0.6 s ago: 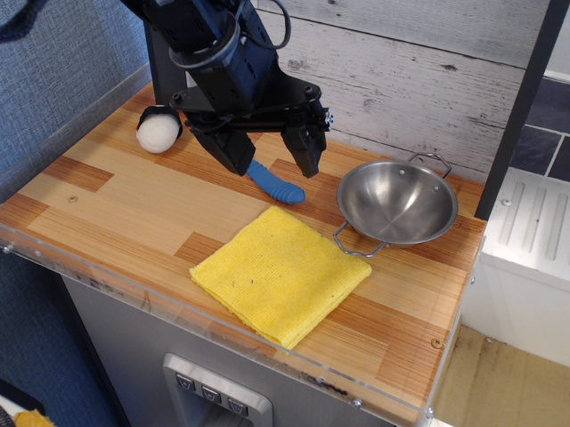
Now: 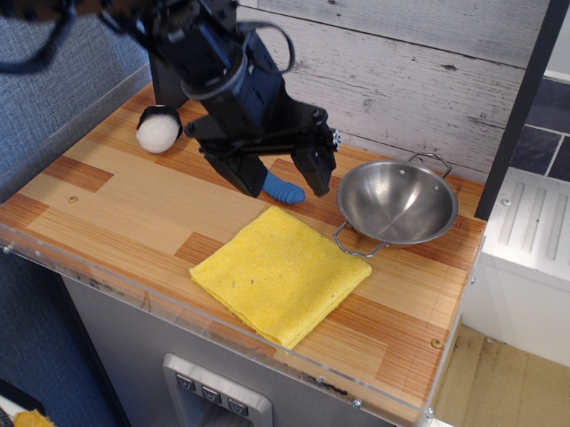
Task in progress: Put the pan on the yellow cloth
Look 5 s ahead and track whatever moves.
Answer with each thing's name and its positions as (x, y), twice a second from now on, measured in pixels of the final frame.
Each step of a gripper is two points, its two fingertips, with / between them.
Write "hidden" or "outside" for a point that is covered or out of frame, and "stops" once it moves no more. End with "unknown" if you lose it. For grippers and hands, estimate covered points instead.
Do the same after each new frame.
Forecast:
steel pan with two handles: (397, 203) (397, 203) (397, 203) (402, 205) (408, 208) (407, 197) (381, 179) (328, 176) (303, 219) (288, 250) (269, 265)
black robot gripper: (255, 196)/(322, 195) (282, 202)/(345, 196) (309, 209)/(368, 197) (328, 215)/(367, 208) (346, 222)/(366, 218) (350, 214)/(362, 210) (323, 194)/(334, 190) (269, 183)/(280, 181) (243, 219)/(256, 221) (228, 248)/(242, 251) (211, 261)/(229, 263)

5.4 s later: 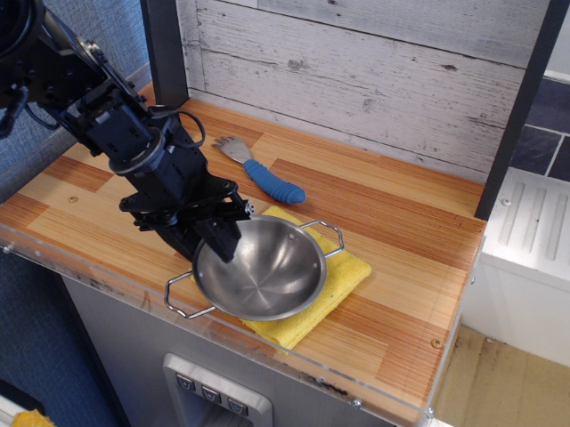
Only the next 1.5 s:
black robot gripper: (201, 262)/(227, 262) (178, 248)/(234, 247) (130, 185)/(191, 196) (134, 149)/(193, 161)

